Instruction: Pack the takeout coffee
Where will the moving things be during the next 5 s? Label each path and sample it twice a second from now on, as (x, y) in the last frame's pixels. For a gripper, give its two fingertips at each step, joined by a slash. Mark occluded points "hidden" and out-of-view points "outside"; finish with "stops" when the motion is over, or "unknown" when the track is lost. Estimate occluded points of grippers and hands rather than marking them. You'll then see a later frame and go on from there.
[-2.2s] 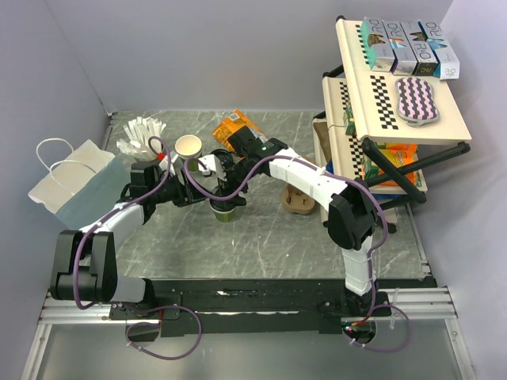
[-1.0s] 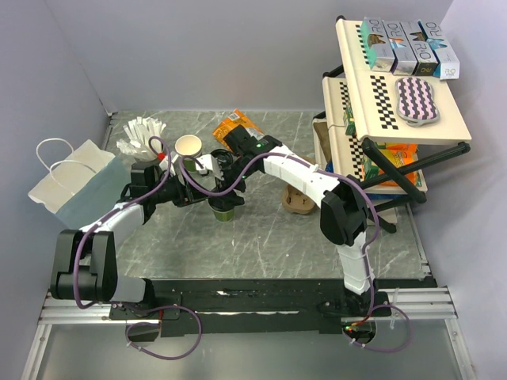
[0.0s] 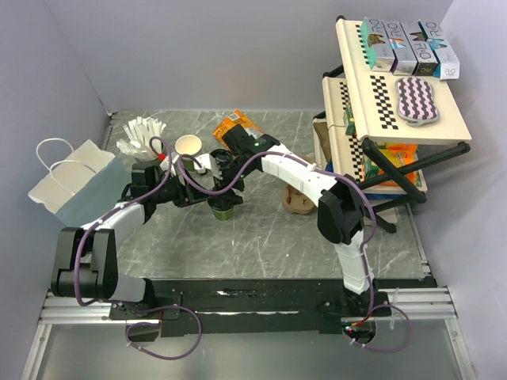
robot's right gripper: (223, 208)/(219, 187) (221, 208)/(217, 187) (220, 208)/(216, 187) (219, 207)/(216, 187) (222, 207)/(219, 185) (221, 198)/(223, 179) (224, 186)/(232, 178) (222, 190)/(230, 185) (222, 199)/(230, 195) stops

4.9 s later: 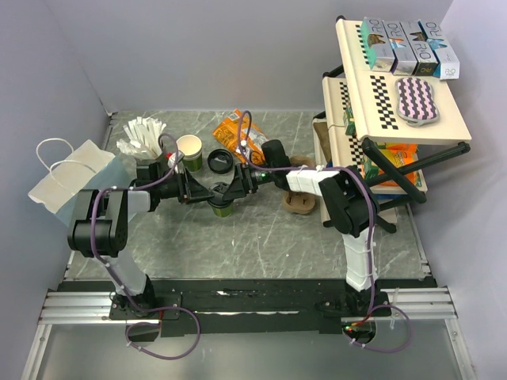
green coffee cup with black lid: (222, 199) (222, 201) (223, 202) (223, 202) (224, 202) (224, 203) (225, 202) (227, 201) (227, 197) (229, 195) (232, 193)
robot's left gripper: (210, 198)/(213, 195) (211, 200)/(214, 196) (210, 199)/(215, 195) (209, 205)/(216, 202) (212, 208)/(217, 203) (214, 209)/(218, 204) (215, 209)/(218, 203) (216, 207)/(220, 202) (217, 201)/(222, 196) (218, 197)/(222, 191) (218, 195)/(223, 188)
robot's right gripper: (223, 200)/(230, 197) (223, 200)/(230, 197) (226, 194)/(233, 192) (227, 197)/(235, 195) (225, 201)/(232, 199) (225, 201)/(232, 200) (227, 201)/(233, 200) (227, 198)/(233, 198) (229, 188)/(235, 189) (230, 188)/(238, 190) (231, 185)/(241, 191)

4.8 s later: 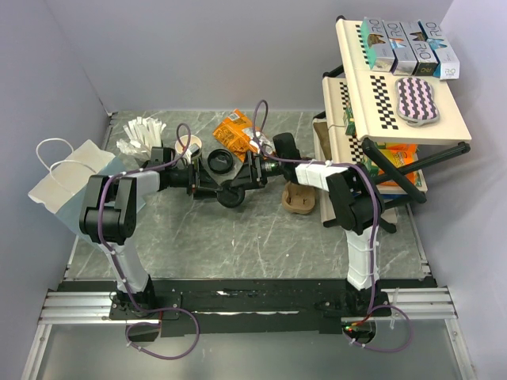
green coffee cup with black lid: (231, 194) (232, 191) (228, 188) (223, 186) (223, 186) (223, 186) (223, 186) (223, 186) (224, 186) (226, 187) (232, 189)
robot's left gripper: (218, 196)/(222, 189) (220, 193)/(223, 185) (216, 192)/(221, 184) (210, 185)/(218, 180) (208, 183)/(217, 176) (210, 191)/(216, 181) (209, 189)/(217, 180) (210, 186)/(218, 178) (207, 179)/(218, 177) (212, 182)/(220, 180) (221, 188)/(229, 185)
robot's right gripper: (230, 186)/(239, 189) (234, 187)/(244, 194) (232, 186)/(243, 193) (230, 180)/(240, 185) (227, 175)/(236, 179) (227, 176)/(237, 183) (227, 177)/(236, 183) (233, 175)/(241, 177) (232, 161)/(240, 152) (225, 174)/(231, 168) (229, 185)/(237, 182)

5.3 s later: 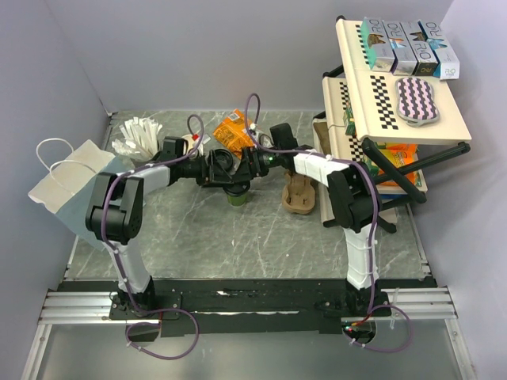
green coffee cup with black lid: (236, 189) (237, 189) (237, 189) (233, 190) (232, 190) (237, 186) (243, 173) (249, 170) (253, 169) (256, 169) (265, 172)
robot's left gripper: (226, 185)/(233, 182) (228, 172)/(236, 169) (220, 162)/(230, 164) (205, 194)/(219, 194) (215, 192)/(225, 186) (227, 183)/(234, 175) (236, 164)/(242, 158) (237, 164)/(244, 158) (235, 166)/(243, 160) stops
robot's right gripper: (232, 181)/(242, 178) (234, 170)/(246, 166) (243, 170)/(252, 155) (246, 212)/(250, 188) (243, 205)/(254, 185) (238, 197)/(251, 181) (241, 179)/(255, 165) (242, 174)/(256, 159) (244, 175)/(259, 160) (247, 179)/(262, 164) (252, 177)/(267, 162)

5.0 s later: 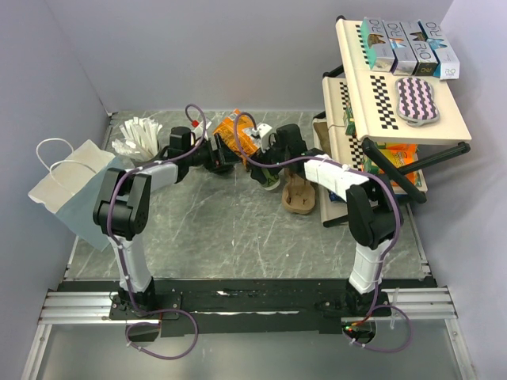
green coffee cup with black lid: (265, 173) (254, 173) (250, 185) (250, 207) (251, 217) (247, 214) (241, 207) (232, 198) (225, 191) stops
robot's left gripper: (232, 165)/(242, 160) (232, 169)/(242, 164) (232, 169)/(242, 164) (222, 170)/(233, 167) (212, 182)/(224, 178) (209, 184)/(221, 179) (207, 186)/(218, 181) (208, 188)/(219, 182) (208, 186)/(216, 178) stops
robot's right gripper: (252, 176)/(267, 161) (251, 173)/(264, 160) (248, 176)/(261, 162) (249, 188)/(257, 171) (249, 222)/(247, 200) (251, 228)/(247, 208) (244, 222)/(242, 205) (228, 203)/(229, 187) (220, 198)/(223, 182) (217, 193)/(221, 176) (219, 192)/(224, 174)

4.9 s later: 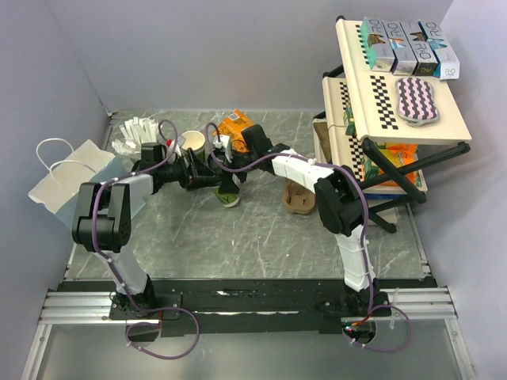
green coffee cup with black lid: (225, 188) (228, 188) (231, 190) (232, 191) (232, 191) (234, 188) (240, 182) (242, 177) (244, 172) stops
robot's left gripper: (210, 184)/(217, 175) (213, 186)/(221, 178) (214, 187)/(222, 179) (205, 191)/(215, 183) (214, 210)/(216, 208) (229, 206)/(229, 206) (239, 202)/(239, 202) (242, 191)/(242, 190) (239, 201)/(242, 195) (224, 215)/(233, 208) (215, 193)/(224, 199)
robot's right gripper: (219, 192)/(224, 174) (226, 204)/(232, 186) (231, 201)/(237, 182) (249, 209)/(255, 190) (259, 201)/(267, 183) (265, 196)/(274, 179) (269, 195)/(279, 179) (275, 192)/(287, 175) (279, 186)/(294, 170) (289, 180)/(304, 167) (289, 177)/(304, 172)

